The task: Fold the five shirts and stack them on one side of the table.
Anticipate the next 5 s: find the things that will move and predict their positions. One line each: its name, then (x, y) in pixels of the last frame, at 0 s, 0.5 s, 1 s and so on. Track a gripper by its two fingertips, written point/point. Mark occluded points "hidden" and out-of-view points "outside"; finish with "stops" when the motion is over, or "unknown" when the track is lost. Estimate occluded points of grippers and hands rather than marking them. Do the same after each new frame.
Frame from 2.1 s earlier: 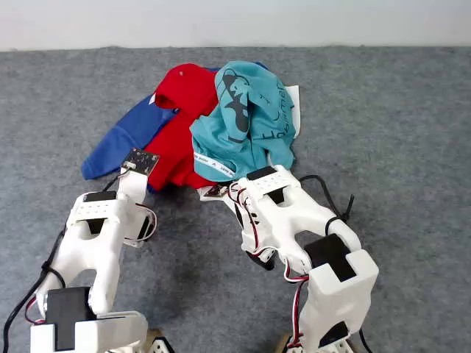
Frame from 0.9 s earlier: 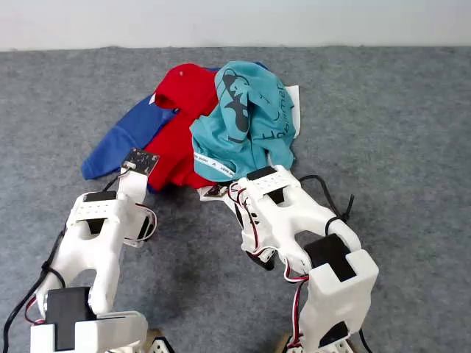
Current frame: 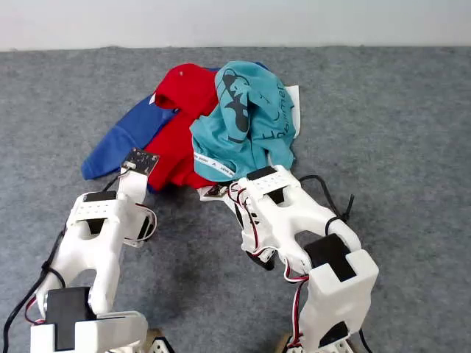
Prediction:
right gripper: (267, 268)/(272, 264) (267, 268)/(272, 264) (267, 268)/(272, 264) (267, 268)/(272, 264) (267, 268)/(272, 264) (267, 268)/(272, 264) (267, 268)/(272, 264) (271, 265)/(276, 261) (315, 227)/(321, 225) (369, 185)/(375, 187) (358, 216)/(364, 218)

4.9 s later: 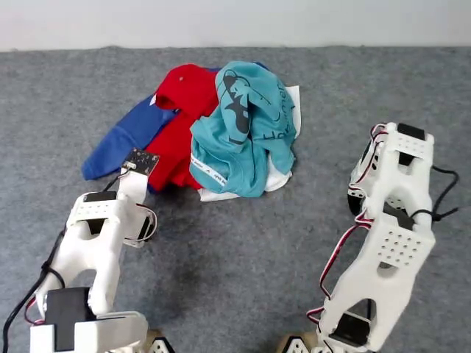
teal printed shirt: (243, 130) (243, 130) (243, 130) (243, 130) (243, 130) (242, 130) (239, 128) (227, 129) (216, 138) (214, 141) (219, 141)
red shirt: (185, 126) (185, 126) (185, 126) (185, 126) (185, 126) (184, 123) (181, 117) (153, 107) (78, 97) (85, 94) (118, 123)
dark blue shirt: (157, 129) (157, 129) (157, 129) (157, 129) (157, 129) (155, 127) (151, 124) (130, 121) (89, 136) (88, 149) (91, 157)
left gripper: (128, 235)/(135, 237) (128, 235)/(135, 237) (130, 218)/(141, 221) (132, 200)/(147, 204) (130, 181)/(158, 189) (133, 164)/(165, 174) (147, 151)/(162, 155) (116, 135)/(124, 135) (35, 124)/(43, 121) (47, 109)/(56, 107) (103, 130)/(131, 133)

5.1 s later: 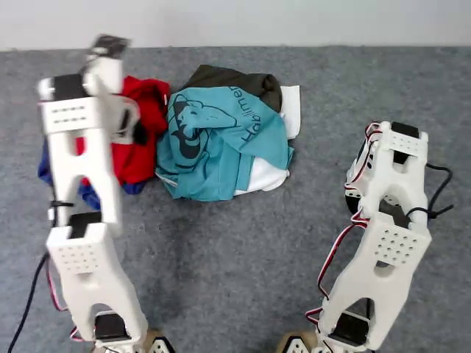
teal printed shirt: (219, 141) (219, 141) (210, 143) (174, 142) (137, 142) (109, 140) (109, 140) (109, 140) (109, 140) (89, 151) (96, 149)
red shirt: (120, 132) (116, 133) (116, 133) (116, 133) (116, 133) (116, 133) (116, 133) (116, 133) (116, 133) (116, 133) (127, 125)
dark olive shirt: (227, 108) (227, 108) (227, 108) (227, 108) (227, 108) (227, 108) (227, 108) (228, 109) (227, 109) (166, 76) (42, 63)
white shirt: (244, 149) (244, 149) (244, 149) (244, 149) (244, 149) (244, 149) (244, 149) (243, 149) (239, 150) (160, 118) (80, 125)
left gripper: (112, 139)/(146, 143) (185, 126)/(223, 138) (169, 130)/(177, 132) (138, 120)/(155, 119) (107, 109)/(133, 106) (122, 110)/(162, 112) (179, 143)/(219, 150) (192, 147)/(226, 151) (200, 144)/(210, 146) (135, 73)/(144, 73) (32, 77)/(41, 72)

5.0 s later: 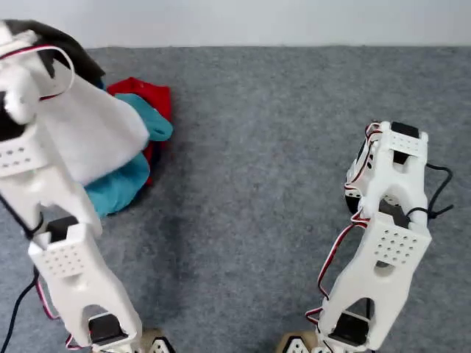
dark olive shirt: (42, 63) (68, 98) (66, 105) (64, 111) (64, 111) (64, 111) (60, 109) (57, 112) (151, 112) (297, 181) (288, 182)
white shirt: (80, 125) (99, 157) (100, 163) (102, 168) (102, 168) (102, 168) (103, 168) (113, 169) (134, 177) (154, 188) (154, 188)
left gripper: (32, 77)/(41, 72) (47, 107)/(59, 101) (21, 123)/(34, 109) (7, 134)/(24, 114) (41, 125)/(68, 105) (75, 116)/(113, 96) (76, 95)/(86, 91) (93, 83)/(103, 80) (215, 104)/(224, 108) (322, 182)/(327, 188) (286, 150)/(300, 162)
right gripper: (356, 215)/(362, 217) (356, 215)/(362, 217) (356, 215)/(362, 217) (356, 215)/(362, 217) (356, 215)/(362, 217) (356, 215)/(362, 217) (356, 215)/(362, 217) (356, 215)/(362, 217) (356, 215)/(362, 217) (356, 215)/(362, 217) (386, 208)/(392, 211)

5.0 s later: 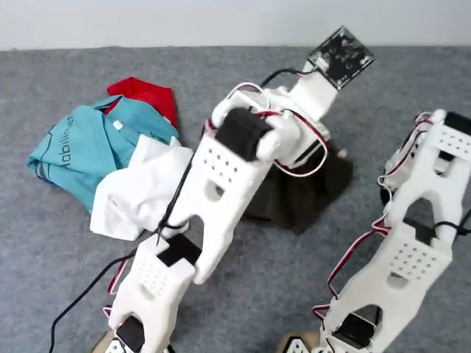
teal printed shirt: (99, 149) (99, 149) (64, 149) (50, 145) stops
red shirt: (132, 119) (132, 119) (124, 118) (117, 118) stops
white shirt: (154, 188) (154, 188) (111, 192) (96, 195) stops
left gripper: (286, 150)/(300, 162) (207, 165)/(222, 173) (116, 167)/(134, 167) (70, 135)/(89, 130) (95, 152)/(110, 151) (130, 186)/(139, 190) (142, 223)/(148, 228) stops
right gripper: (386, 208)/(392, 211) (387, 210)/(393, 213) (373, 209)/(379, 211) (350, 201)/(357, 202) (315, 197)/(322, 196) (278, 198)/(286, 194) (249, 209)/(259, 200) (244, 221)/(260, 196) (250, 225)/(265, 197) (256, 212)/(267, 195) (263, 198)/(269, 193)

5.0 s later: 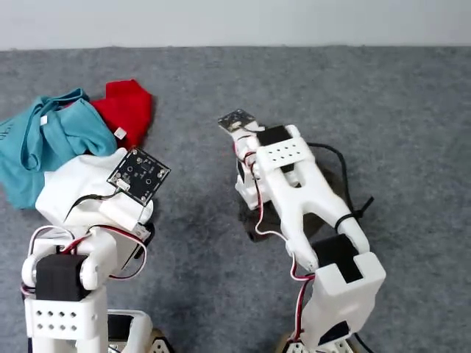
dark olive shirt: (288, 188) (286, 188) (234, 199) (277, 154) (343, 126) (314, 136) (219, 155) (207, 182) (209, 192) stops
left gripper: (144, 225)/(150, 230) (144, 225)/(150, 230) (146, 230)/(153, 235) (146, 230)/(153, 235) (146, 230)/(153, 235) (146, 230)/(153, 235) (146, 230)/(153, 235) (146, 230)/(153, 235) (148, 231)/(155, 236) (145, 236)/(154, 241) (124, 248)/(134, 251)
right gripper: (263, 198)/(269, 193) (267, 182)/(274, 178) (204, 159)/(210, 153) (282, 92)/(291, 87) (351, 45)/(363, 42) (299, 50)/(310, 47) (201, 70)/(210, 65) (202, 89)/(212, 84) (207, 123)/(219, 115) (233, 122)/(248, 114) (245, 140)/(259, 132)

